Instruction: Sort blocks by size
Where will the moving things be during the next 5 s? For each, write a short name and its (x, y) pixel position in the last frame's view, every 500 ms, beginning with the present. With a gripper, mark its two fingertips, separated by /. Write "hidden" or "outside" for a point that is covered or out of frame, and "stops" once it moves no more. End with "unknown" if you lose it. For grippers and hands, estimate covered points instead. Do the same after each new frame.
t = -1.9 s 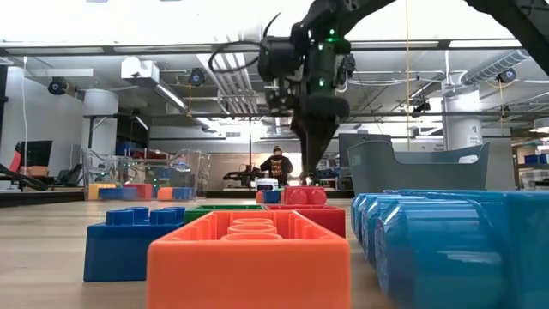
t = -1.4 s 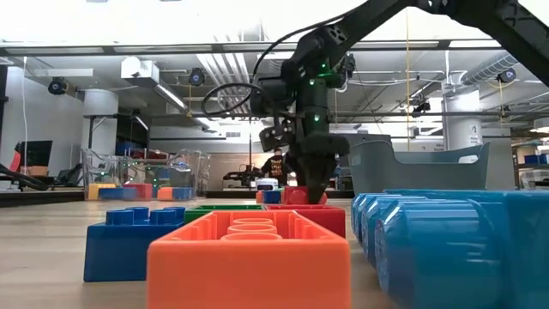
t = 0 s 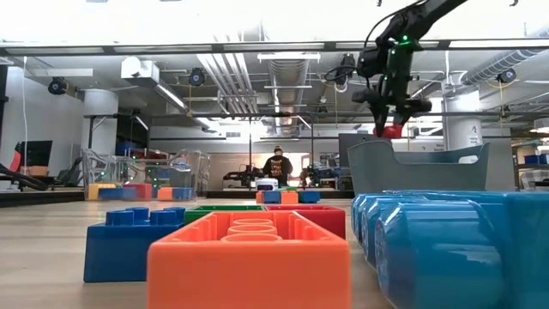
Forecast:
left gripper: outside outside outside outside outside (269, 141)/(278, 137) (275, 173)/(281, 170) (266, 190)/(271, 188) (264, 187)/(275, 186) (264, 179)/(282, 179) (259, 186)/(284, 185)
right gripper: (379, 136)/(398, 132) (369, 120)/(388, 122) (359, 104)/(378, 111) (354, 93)/(371, 103) (351, 86)/(367, 95) (348, 81)/(362, 89) (341, 81)/(355, 86) (338, 81)/(354, 86) stops

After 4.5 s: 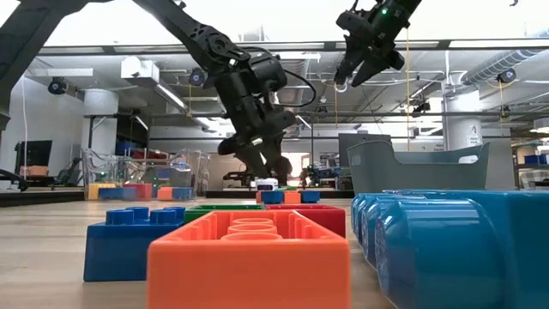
small blue block: (272, 197) (272, 197) (273, 196) (274, 195) (284, 195) (292, 196) (292, 196) (290, 196) (287, 196) stops
small orange block: (293, 197) (293, 197) (293, 197) (293, 197) (302, 197) (309, 197) stops
small blue block: (309, 197) (309, 197) (309, 197) (309, 197) (319, 197) (328, 197) stops
left gripper: (264, 179)/(282, 179) (259, 186)/(284, 185) (263, 194)/(279, 192) (267, 203)/(274, 200) (272, 185)/(282, 183) (278, 174)/(291, 172) (281, 192)/(301, 187) (280, 203)/(296, 200) (281, 196)/(290, 194) (274, 180)/(281, 178) (275, 177)/(280, 175)

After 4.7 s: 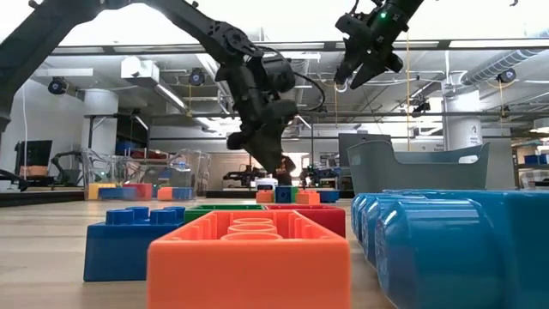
small blue block: (283, 195) (283, 195) (283, 195) (282, 195) (264, 196) (250, 197) (231, 196) (220, 195) stops
left gripper: (272, 173)/(277, 172) (277, 179)/(282, 177) (282, 184)/(287, 182) (284, 186)/(289, 184) (281, 194)/(285, 192) (263, 187)/(267, 185) (249, 190)/(253, 188) (228, 176)/(236, 174) (213, 164)/(234, 162) (202, 174)/(230, 174) (201, 190)/(229, 191)
right gripper: (336, 83)/(353, 88) (338, 85)/(353, 92) (340, 88)/(354, 96) (341, 88)/(354, 97) (341, 88)/(354, 97) (341, 89)/(355, 98) (342, 91)/(356, 99) (342, 91)/(356, 100) (341, 90)/(354, 99) stops

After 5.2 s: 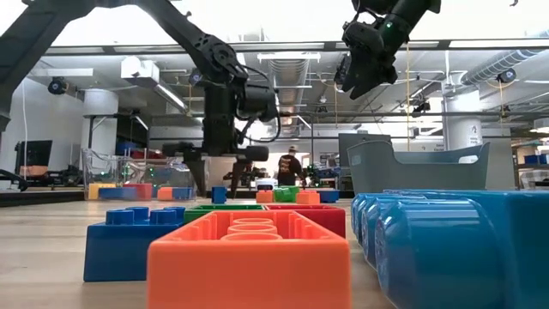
small blue block: (220, 195) (220, 195) (216, 187) (213, 178) (203, 167) (197, 133) (183, 122) (174, 133) (170, 147) (159, 179) (154, 191)
left gripper: (203, 197)/(232, 198) (207, 199)/(231, 201) (207, 191)/(226, 193) (207, 183)/(221, 185) (198, 173)/(211, 175) (193, 140)/(205, 142) (178, 128)/(189, 128) (169, 138)/(181, 139) (166, 145)/(179, 146) (161, 141)/(176, 141) (172, 116)/(190, 117)

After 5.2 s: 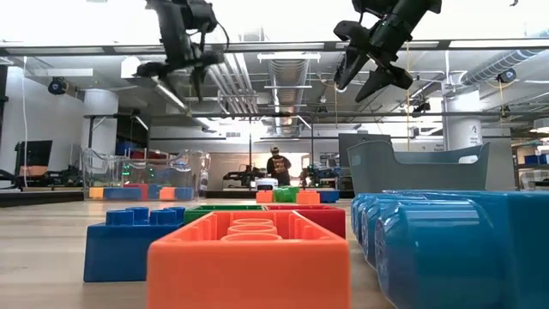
left gripper: (181, 100)/(201, 102) (173, 48)/(194, 44) (172, 45)/(193, 40) (184, 45)/(203, 41) outside outside outside outside outside outside outside
right gripper: (340, 89)/(356, 101) (340, 89)/(356, 101) (340, 89)/(356, 101) (340, 89)/(356, 101) (337, 88)/(353, 100) (333, 73)/(346, 91) outside outside outside (389, 72)/(418, 110) (418, 141)/(433, 151)

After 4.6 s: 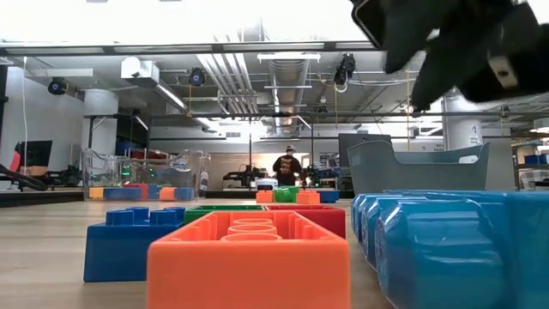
large light blue block: (468, 251) (468, 251) (468, 228) (466, 221) (464, 214) (461, 210) (454, 210) (430, 157) (396, 112) (400, 127) (413, 155)
right gripper: (389, 72)/(418, 110) (425, 159)/(437, 161) (425, 187)/(436, 189) (421, 185)/(447, 184) (417, 182)/(458, 180) (412, 192)/(461, 187) (405, 219)/(450, 211) (386, 171)/(426, 165) (371, 118)/(402, 114) (358, 94)/(385, 96) (345, 77)/(371, 84)

